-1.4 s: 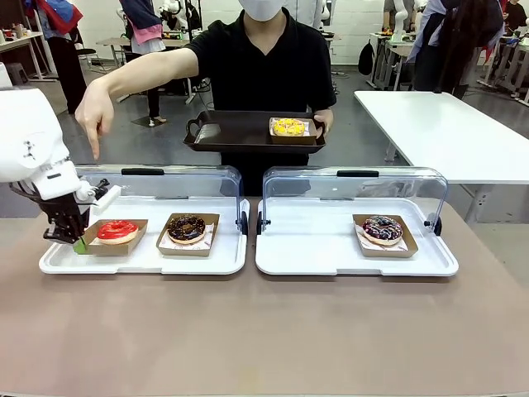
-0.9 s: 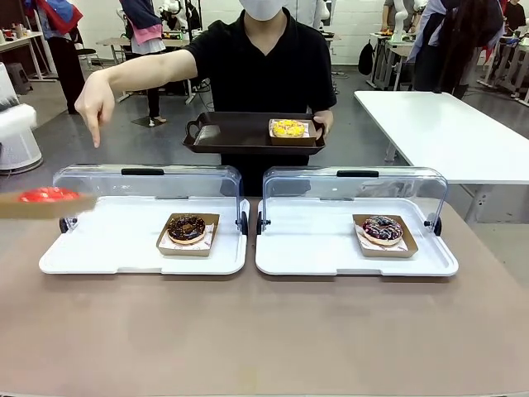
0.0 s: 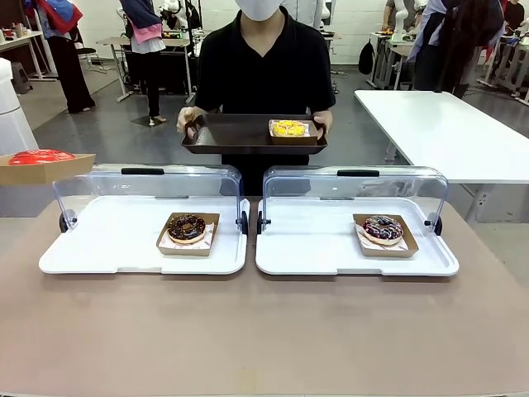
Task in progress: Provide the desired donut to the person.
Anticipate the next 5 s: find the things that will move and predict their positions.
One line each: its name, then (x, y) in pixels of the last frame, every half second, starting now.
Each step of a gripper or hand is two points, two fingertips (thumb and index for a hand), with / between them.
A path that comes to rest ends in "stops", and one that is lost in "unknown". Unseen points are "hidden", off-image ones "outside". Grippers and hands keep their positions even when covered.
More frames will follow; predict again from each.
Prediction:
red glazed donut in paper box: (40, 168) (40, 169) (40, 169) (44, 148) (95, 103) (183, 103) (204, 129) (203, 138) (201, 142) (199, 143) (196, 144)
yellow glazed donut in paper box: (292, 131) (293, 134) (294, 142) (293, 153) (294, 152) (295, 150) (295, 149) (294, 147) (292, 146) stops
dark serving tray with handles: (254, 134) (252, 137) (248, 144) (244, 153) (244, 153) (246, 152) (246, 151) (245, 149) (244, 148) stops
hand on the left: (193, 121)/(185, 135) (192, 122)/(182, 137) (181, 129)/(172, 142) (173, 137)/(164, 149) (172, 137)/(163, 149) (173, 135)/(165, 148) (172, 134)/(165, 148) (171, 133)/(164, 147) (170, 132)/(163, 146) (168, 131)/(161, 145) (165, 130)/(158, 145)
hand on the right: (315, 118)/(319, 136) (317, 121)/(322, 137) (321, 126)/(326, 143) (321, 133)/(326, 153) (322, 133)/(327, 152) (324, 131)/(329, 151) (324, 131)/(329, 150) (322, 129)/(328, 148) (320, 129)/(327, 147) stops
robot's left gripper: outside outside outside outside (25, 86)/(26, 86) (156, 119)/(156, 118) (178, 135)/(178, 134) (173, 153)/(180, 144) (174, 152)/(183, 140) (171, 153)/(186, 134) (152, 145)/(175, 126)

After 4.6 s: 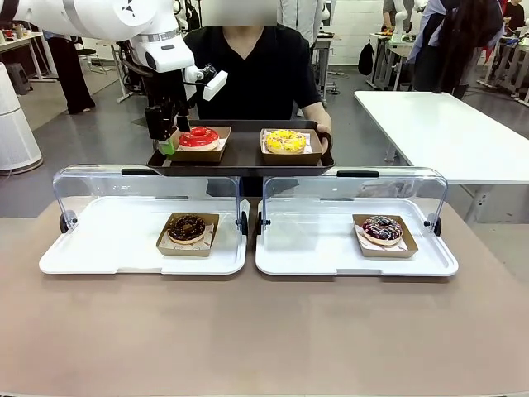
red glazed donut in paper box: (198, 143) (195, 143) (207, 131) (245, 127) (292, 122) (340, 117) (388, 112) (425, 118) (446, 134) (457, 146) (461, 149)
yellow glazed donut in paper box: (290, 146) (288, 145) (296, 134) (321, 124) (341, 114) (361, 105) (380, 95) (406, 101) (425, 116) (437, 128) (440, 131)
dark serving tray with handles: (241, 148) (240, 148) (250, 138) (283, 130) (317, 122) (351, 115) (384, 108) (415, 112) (435, 129) (447, 140) (450, 143)
hand on the left: (168, 131)/(160, 145) (164, 130)/(157, 144) (174, 121)/(168, 136) (212, 121)/(213, 133) (268, 122)/(266, 131) (328, 122)/(321, 130) (388, 122)/(376, 129) (428, 130)/(416, 137) (451, 145)/(444, 153) (463, 156)/(459, 165) (466, 159)/(463, 168)
hand on the right: (318, 128)/(325, 146) (316, 127)/(323, 146) (319, 122)/(326, 135) (336, 110)/(335, 118) (346, 101)/(343, 109) (355, 93)/(350, 101) (365, 84)/(357, 93) (379, 93)/(373, 101) (400, 108)/(391, 114) (414, 119)/(402, 125) (416, 121)/(405, 127)
robot's left gripper: (170, 154)/(186, 134) (130, 140)/(158, 121) (14, 179)/(60, 154) (13, 196)/(56, 169) (36, 189)/(67, 159) (22, 166)/(46, 141) outside/(5, 141) stops

